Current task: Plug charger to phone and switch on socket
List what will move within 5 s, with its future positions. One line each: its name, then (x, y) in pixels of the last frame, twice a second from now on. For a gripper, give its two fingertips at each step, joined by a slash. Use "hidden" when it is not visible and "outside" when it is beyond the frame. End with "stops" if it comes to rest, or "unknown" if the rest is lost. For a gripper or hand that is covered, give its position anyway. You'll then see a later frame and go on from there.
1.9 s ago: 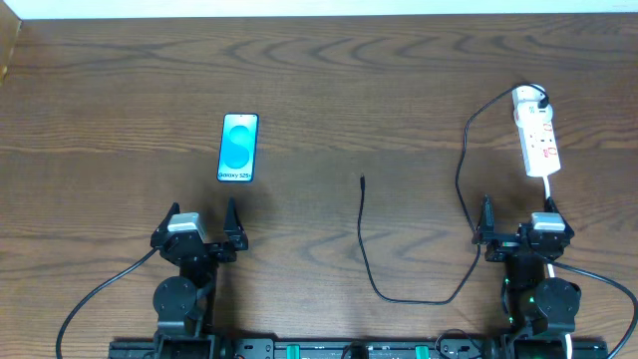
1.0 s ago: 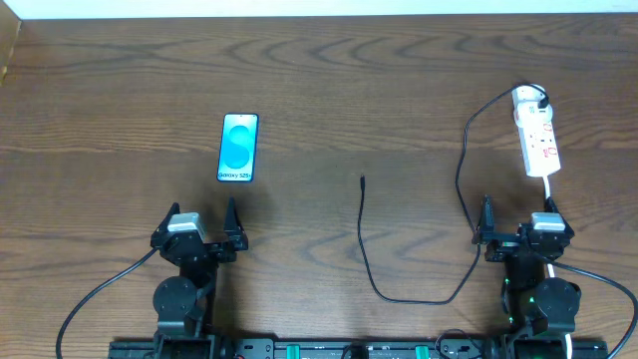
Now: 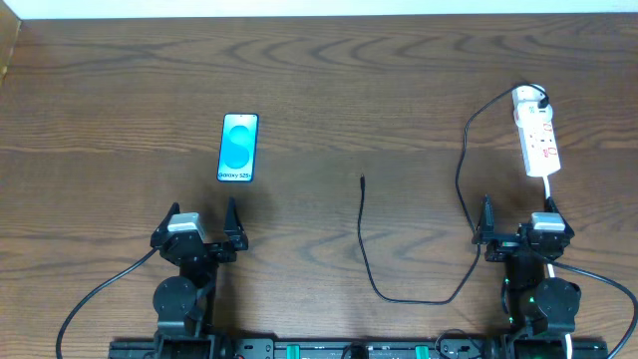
robot's left gripper: (180, 205)/(231, 200) (180, 205)/(231, 200) (180, 205)/(231, 200) (180, 205)/(231, 200) (180, 205)/(231, 200) (180, 205)/(231, 200) (180, 205)/(231, 201) (162, 202)/(220, 199) (153, 156)/(214, 154) (165, 136)/(222, 137) (185, 150)/(228, 151)

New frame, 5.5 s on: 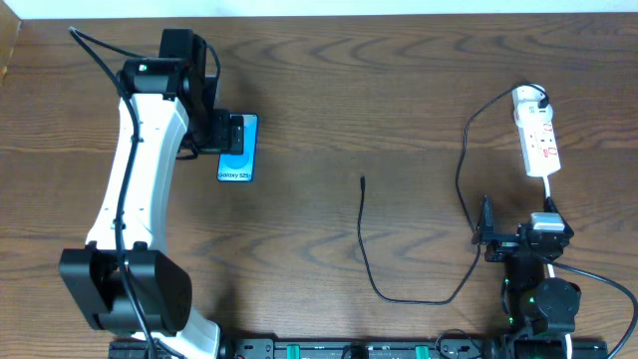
robot's left gripper: (183, 147)/(235, 148) (201, 138)/(247, 138) (210, 144)/(253, 143) (214, 143)/(257, 142) (217, 151)/(259, 149) stops

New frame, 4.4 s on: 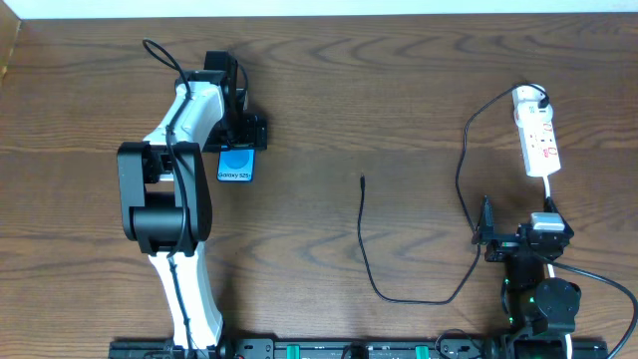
blue-screen smartphone: (237, 147) (237, 147) (237, 147) (237, 147) (238, 147) (238, 147) (235, 145) (231, 125) (255, 118) (283, 125) (305, 130)
robot's left gripper: (219, 149)/(260, 147) (218, 149)/(260, 148) (221, 149)/(257, 148) (223, 149)/(255, 148) (224, 149)/(254, 148) (224, 149)/(254, 148) (222, 148)/(252, 147) (208, 123)/(242, 123) (244, 112)/(274, 104) (281, 143)/(300, 113) (300, 143)/(309, 103)

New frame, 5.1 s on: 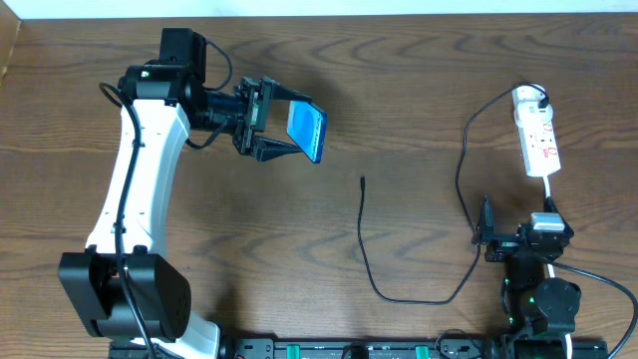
blue-screen smartphone: (306, 129) (310, 126) (310, 125) (310, 125) (310, 125) (310, 125) (309, 126) (301, 129) (291, 132) (285, 134) (285, 133)
robot's left gripper: (302, 143)/(310, 102) (307, 140)/(313, 98) (307, 140)/(313, 98) (307, 141)/(312, 97) (307, 141)/(312, 97) (307, 141)/(312, 97) (307, 141)/(312, 98) (296, 146)/(304, 105) (285, 148)/(296, 109) (277, 150)/(291, 114) (276, 145)/(290, 109)
robot's right gripper: (486, 198)/(545, 200) (486, 198)/(545, 200) (486, 198)/(545, 200) (486, 198)/(545, 200) (486, 198)/(545, 200) (486, 198)/(545, 200) (486, 198)/(545, 200) (486, 198)/(545, 200) (487, 198)/(545, 199) (490, 190)/(548, 190) (480, 174)/(535, 169)

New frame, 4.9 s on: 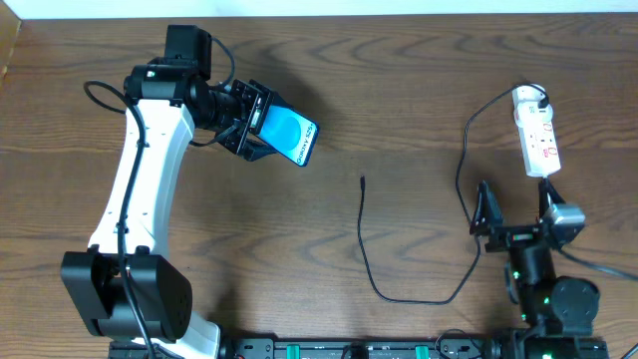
blue-screen smartphone: (285, 133) (284, 133) (292, 132) (299, 132) (306, 132) (311, 135) (325, 138) (337, 142) (341, 143) stops
robot's left gripper: (276, 145)/(290, 109) (276, 145)/(290, 109) (272, 145)/(287, 110) (280, 150)/(294, 115) (295, 147)/(308, 111) (295, 148)/(306, 112) (316, 154)/(325, 117) (325, 157)/(336, 121) stops
robot's right gripper: (483, 183)/(539, 179) (432, 133)/(468, 121) (401, 125)/(413, 133) (364, 135)/(379, 140) (354, 136)/(371, 141) (350, 136)/(367, 140) (339, 141)/(358, 142) (338, 142)/(354, 143) (335, 143)/(348, 144) stops

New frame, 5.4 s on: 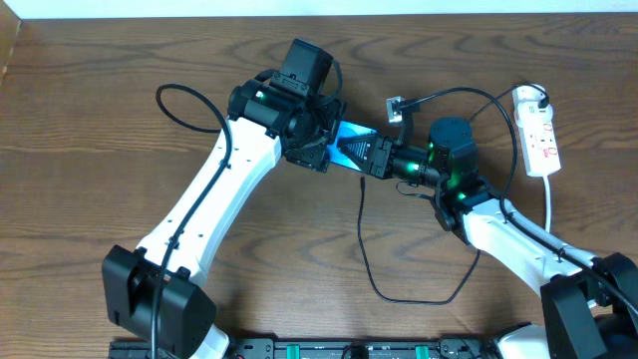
blue-screen smartphone: (342, 143) (341, 142) (341, 142) (342, 139) (354, 125) (366, 112) (360, 111) (355, 110) (353, 106) (361, 93) (363, 92)
robot's left gripper: (327, 157)/(339, 120) (325, 155)/(337, 119) (325, 155)/(337, 119) (323, 160)/(338, 116) (324, 156)/(341, 111) (306, 137)/(324, 90) (304, 121)/(320, 73) (302, 122)/(318, 76) (304, 115)/(319, 69) (312, 98)/(328, 52) (329, 93)/(346, 49)
robot's right gripper: (339, 143)/(345, 144) (340, 143)/(344, 144) (341, 143)/(343, 144) (342, 143)/(342, 143) (369, 137)/(369, 137) (378, 115)/(378, 116) (372, 115)/(372, 115) (361, 120)/(361, 120) (363, 113)/(363, 113) (370, 98)/(370, 98) (371, 96)/(371, 96)

